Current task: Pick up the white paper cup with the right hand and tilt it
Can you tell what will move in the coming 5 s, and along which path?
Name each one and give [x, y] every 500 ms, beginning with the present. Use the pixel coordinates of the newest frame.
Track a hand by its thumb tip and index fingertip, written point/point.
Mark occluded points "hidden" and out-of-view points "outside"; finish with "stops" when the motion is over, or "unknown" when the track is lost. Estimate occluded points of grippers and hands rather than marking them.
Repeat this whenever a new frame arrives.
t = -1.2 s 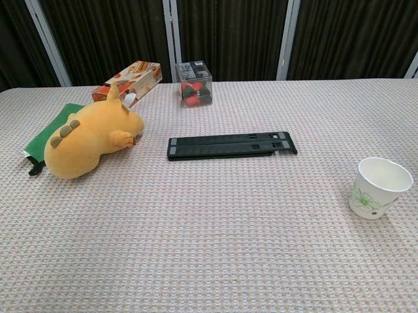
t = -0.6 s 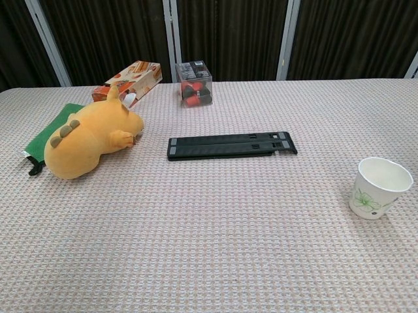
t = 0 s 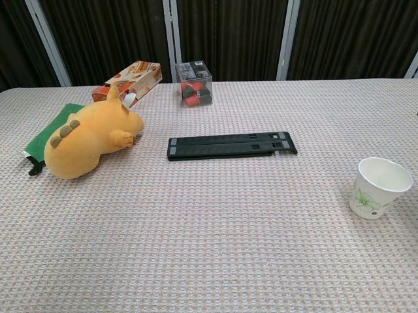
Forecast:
white paper cup with green flower print: [378, 188] [378, 188] [378, 188] [369, 180] [358, 170] [356, 172] [375, 168] [390, 166] [392, 169] [379, 160] [349, 144]
right robot hand: outside [417, 194]/[392, 137] [404, 206]/[373, 152] [383, 194]/[363, 150] [362, 176]/[355, 143] [361, 177]/[360, 145] [380, 179]/[374, 134] [388, 184]/[375, 133] [378, 186]/[369, 151] [362, 170]/[365, 143] [331, 144]/[344, 119]

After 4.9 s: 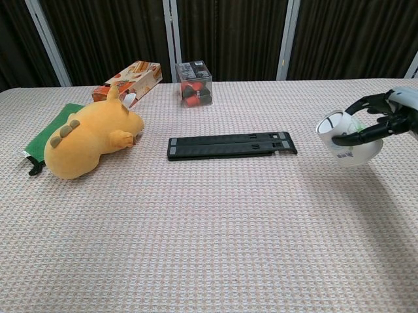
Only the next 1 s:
white paper cup with green flower print: [350, 139] [344, 164] [350, 167]
right robot hand: [332, 140]/[345, 114] [327, 162]/[340, 140] [343, 169]/[359, 145]

